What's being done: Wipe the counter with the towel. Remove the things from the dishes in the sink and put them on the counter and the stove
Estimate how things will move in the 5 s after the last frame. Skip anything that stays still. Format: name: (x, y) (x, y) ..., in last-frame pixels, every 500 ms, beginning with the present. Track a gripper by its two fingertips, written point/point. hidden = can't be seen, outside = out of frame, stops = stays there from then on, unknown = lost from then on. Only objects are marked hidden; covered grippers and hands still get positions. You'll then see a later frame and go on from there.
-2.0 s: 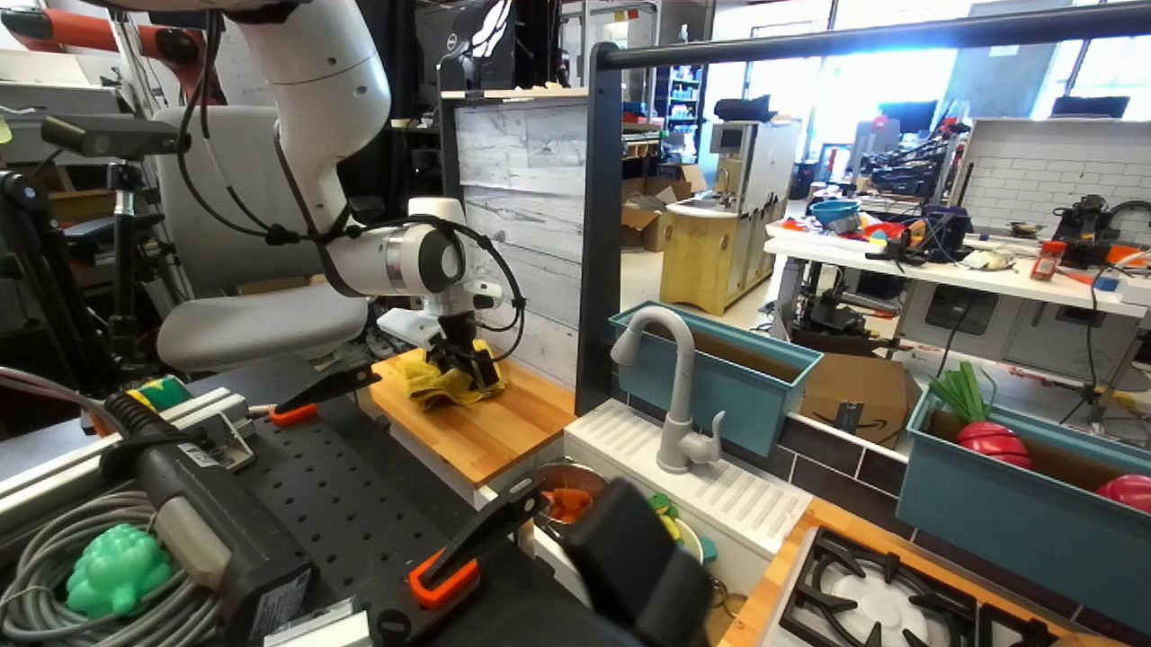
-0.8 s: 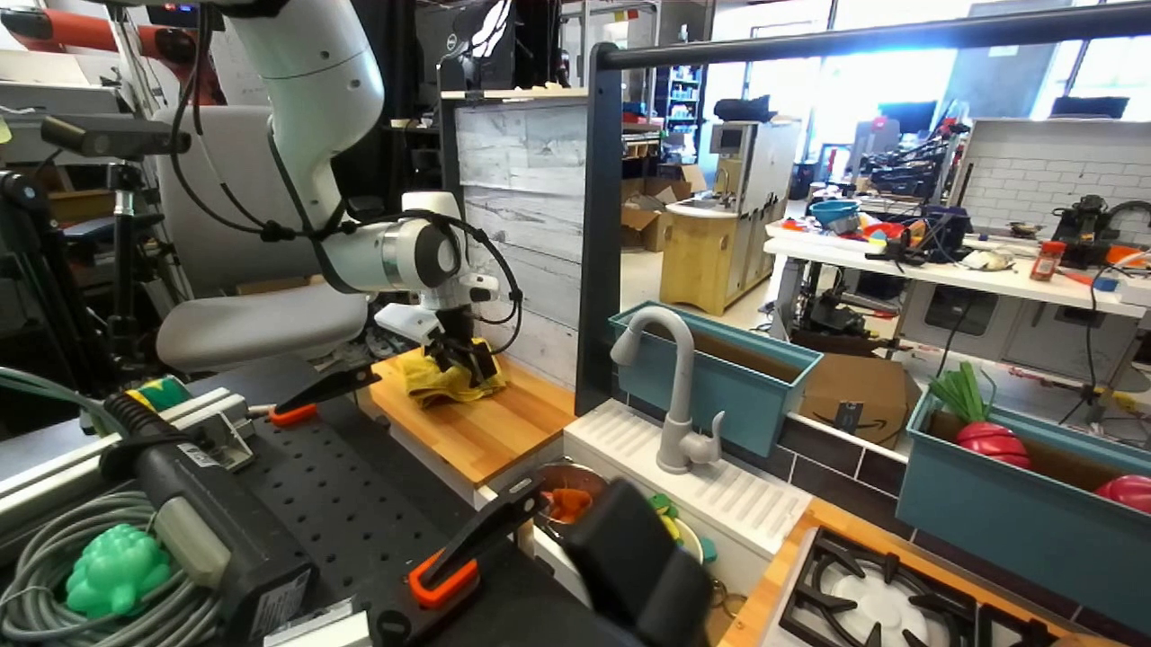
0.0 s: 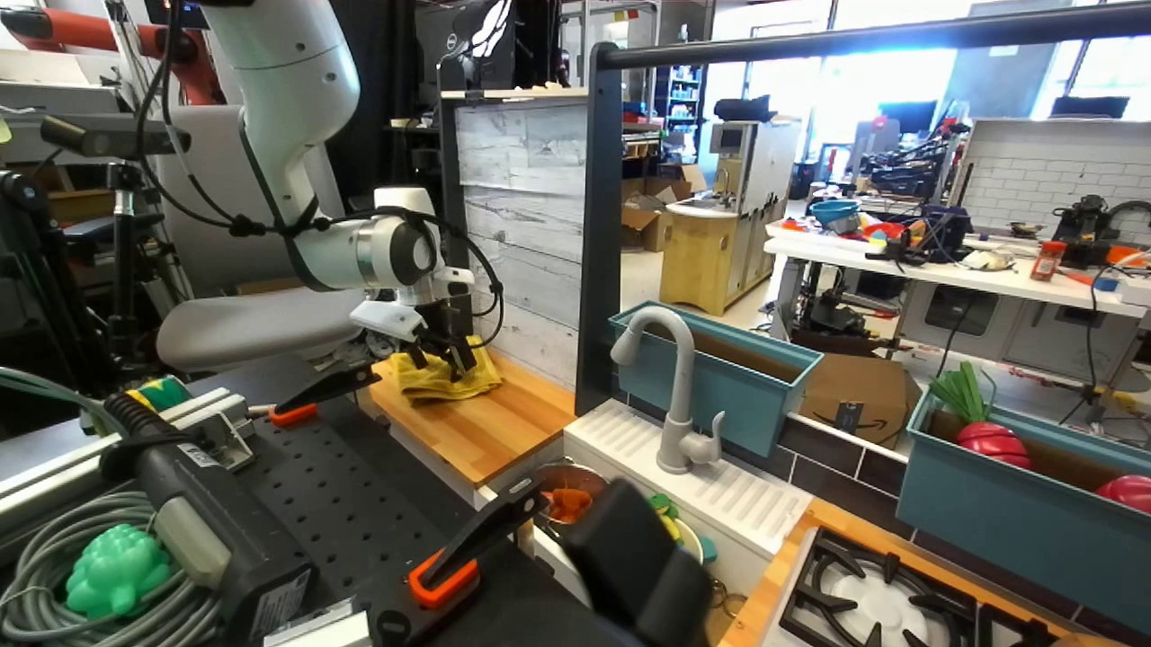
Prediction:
yellow towel: (444, 370) (490, 394) (477, 392) (404, 370) (444, 386) (471, 403) (444, 401) (517, 433) (502, 421) (443, 383) (493, 382)
gripper: (459, 386)/(425, 375) (502, 416)/(469, 401) (488, 413)/(450, 402) (409, 391)/(370, 384) (474, 418)/(439, 406) (489, 427)/(451, 417) (444, 408)/(403, 405) (548, 456)/(507, 449) (518, 426)/(475, 424) (442, 384)/(401, 385) (531, 399)/(496, 396)

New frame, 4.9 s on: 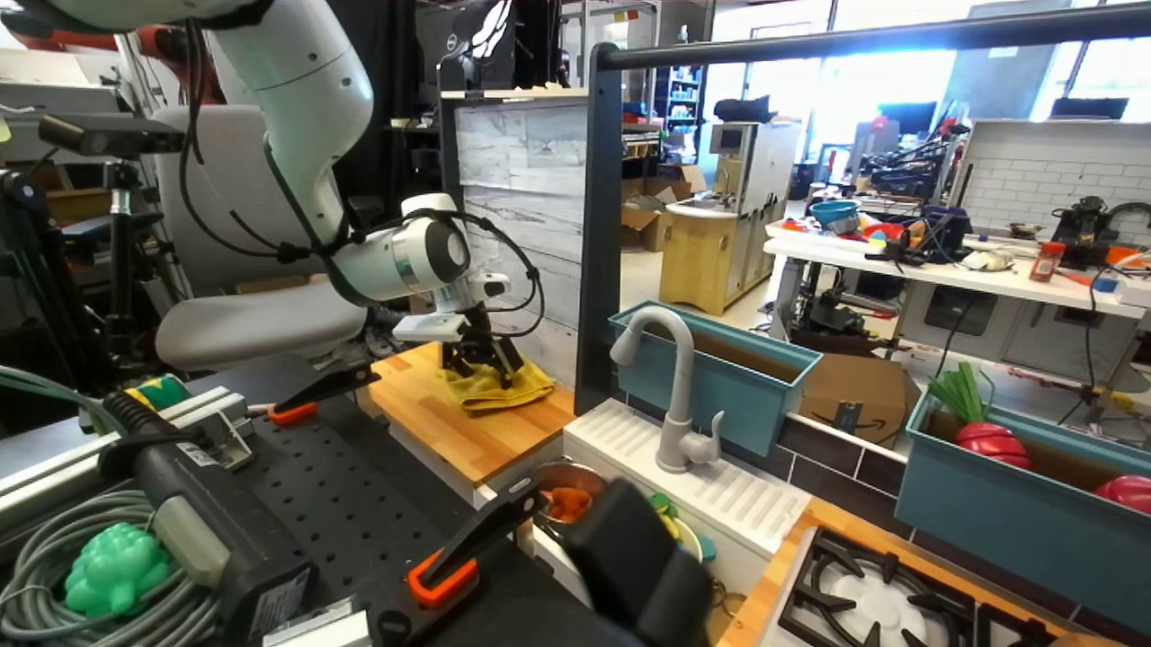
yellow towel: (498, 383) (480, 379) (471, 393) (481, 410) (474, 415) (431, 402) (451, 401) stops
gripper: (511, 393)/(475, 391) (502, 393)/(463, 391) (428, 391)/(384, 391) (514, 435)/(469, 429) (489, 426)/(440, 427) (445, 417)/(394, 420) (464, 392)/(417, 383) (483, 333)/(441, 321) (510, 347)/(470, 334) (558, 368)/(514, 358) (616, 437)/(562, 422)

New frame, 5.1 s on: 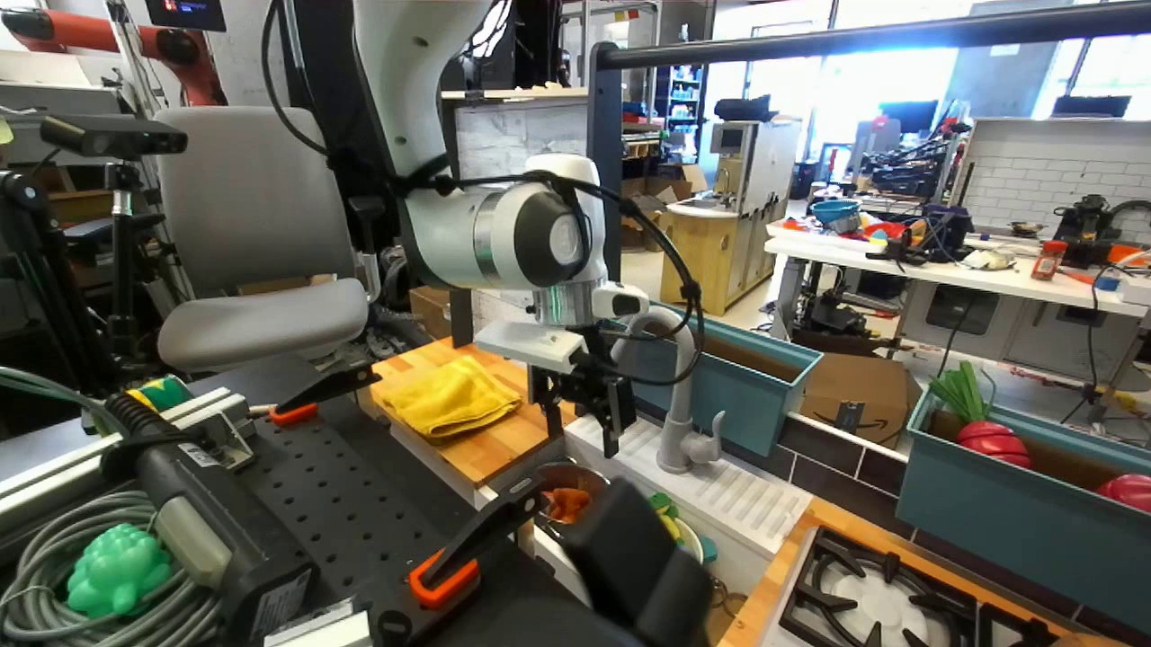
orange-brown plush toy: (567, 503) (567, 503) (566, 502) (559, 487) (542, 447) (520, 410) (521, 408) (522, 409) (522, 410) (522, 410) hidden
gripper: (610, 454)/(558, 436) (587, 504)/(544, 478) (570, 491)/(546, 474) (558, 491)/(558, 490) (542, 419)/(542, 418) (521, 379)/(520, 379) (514, 345)/(511, 343) (541, 397)/(517, 380) (577, 451)/(540, 419) (579, 496)/(548, 460) (582, 527)/(556, 492)

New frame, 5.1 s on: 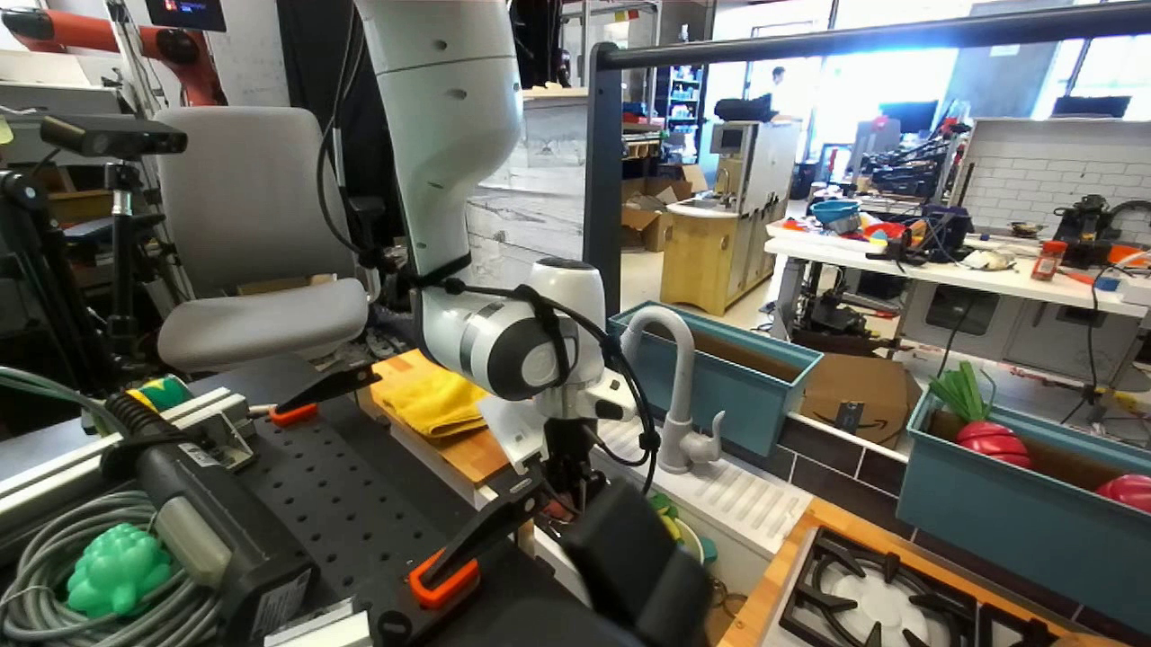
pink plush toy: (565, 505) (564, 485) (563, 465) (524, 387) (502, 363) (491, 370) (484, 376) stops
gripper: (582, 529)/(557, 495) (574, 522)/(565, 510) (558, 477)/(555, 474) (528, 397)/(524, 394) (464, 332)/(460, 330) (482, 361)/(461, 349) (582, 333)/(538, 321) (703, 393)/(642, 378) (717, 433)/(655, 412) (718, 484)/(656, 456) (712, 568)/(657, 533)

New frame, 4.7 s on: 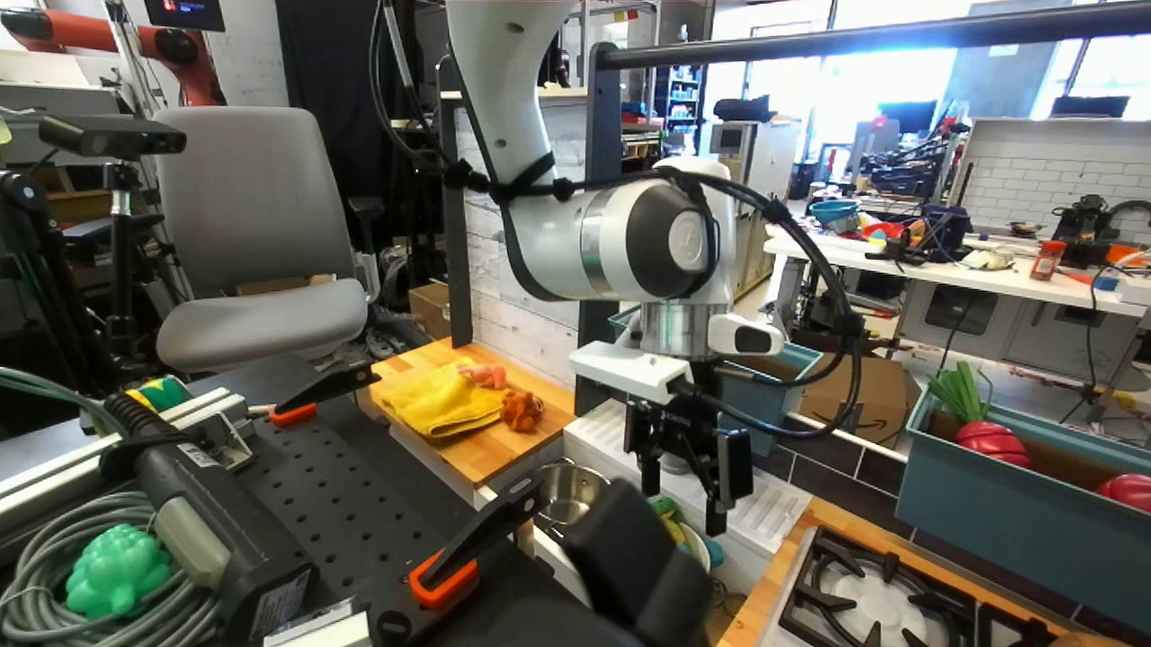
leopard-print plush toy: hidden hidden hidden hidden hidden (727, 580) (796, 532) (866, 522) (910, 570) (955, 618) (971, 634)
blue and brown plush toy: hidden hidden hidden hidden hidden hidden hidden (816, 510) (860, 549) (904, 587) (924, 602)
green and yellow toy corn: (669, 525) (669, 525) hidden hidden hidden (714, 609) (713, 600) stops
white bowl: (655, 555) (655, 555) (655, 557) (661, 563) (682, 577) stops
gripper: (715, 531)/(654, 497) (703, 582)/(664, 556) (683, 575)/(635, 541) (684, 598)/(649, 573) (689, 591)/(680, 584) (710, 578)/(702, 573) (772, 516)/(763, 510) (848, 501)/(839, 494) (909, 537)/(901, 529) (941, 605)/(908, 573) (943, 593)/(853, 533)

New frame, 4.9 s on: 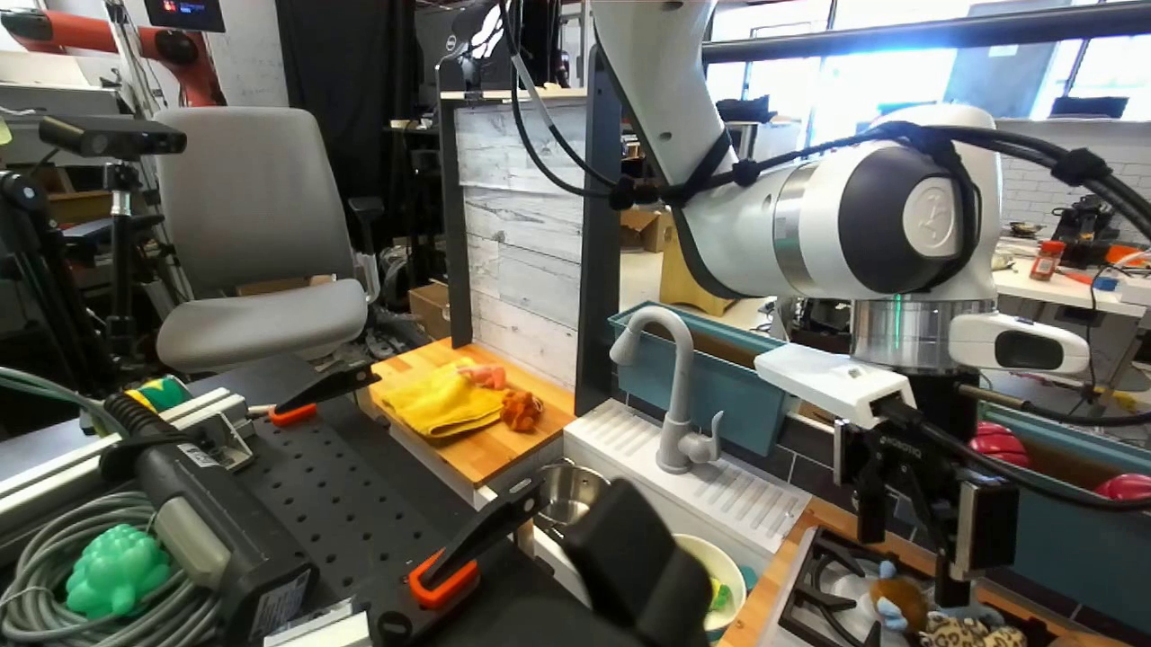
gripper: (951, 605)/(877, 548) (804, 559)/(732, 508) (713, 584)/(655, 535) (699, 611)/(653, 568) (698, 613)/(670, 587) (731, 597)/(676, 553) (717, 602)/(683, 577) (696, 594)/(696, 594) (683, 590)/(683, 590) (686, 564)/(686, 564) (689, 586)/(659, 561)

